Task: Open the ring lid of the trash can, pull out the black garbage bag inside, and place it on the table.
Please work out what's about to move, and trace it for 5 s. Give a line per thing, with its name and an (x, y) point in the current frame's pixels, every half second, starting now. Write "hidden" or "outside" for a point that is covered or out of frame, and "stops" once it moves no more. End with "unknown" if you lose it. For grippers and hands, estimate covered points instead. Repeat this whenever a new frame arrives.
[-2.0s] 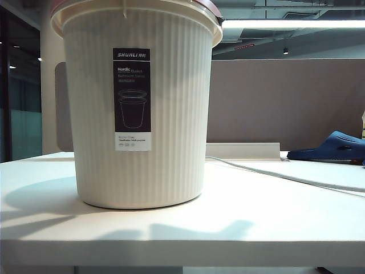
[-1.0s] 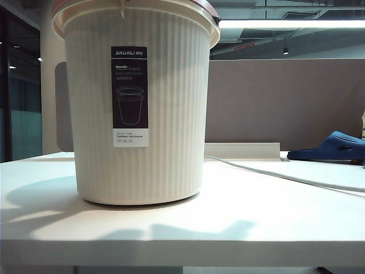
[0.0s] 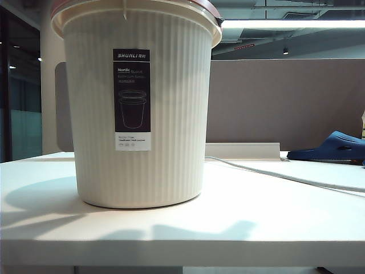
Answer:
pink ring lid: (137, 7) (137, 5) (137, 3) (137, 1) (137, 0) (137, 0) (137, 0) (137, 0) (137, 0) (137, 0) (137, 9)
black garbage bag: (220, 22) (216, 16) (215, 13) (214, 11) (213, 10) (213, 10) (213, 10) (213, 10) (213, 10) (214, 11) (220, 23)

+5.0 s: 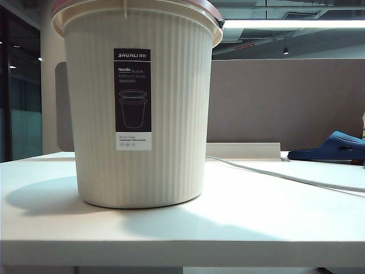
pink ring lid: (137, 9) (137, 9) (137, 9) (137, 9) (137, 9) (137, 8) (135, 6) (136, 0) stops
black garbage bag: (220, 23) (220, 23) (220, 23) (220, 23) (220, 23) (220, 23) (218, 22) (211, 11) stops

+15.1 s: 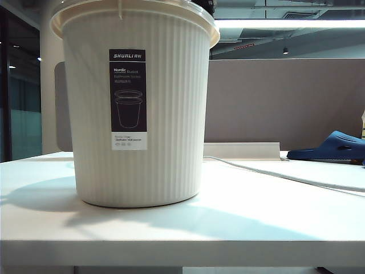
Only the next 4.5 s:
cream ribbed trash can: (136, 100) (136, 100) (136, 100) (136, 100) (136, 100) (136, 100) (136, 100) (136, 100) (138, 100) (144, 100)
black garbage bag: (206, 6) (206, 6) (206, 6) (206, 6) (204, 5) (200, 3) (195, 1) (194, 1) (195, 2) hidden

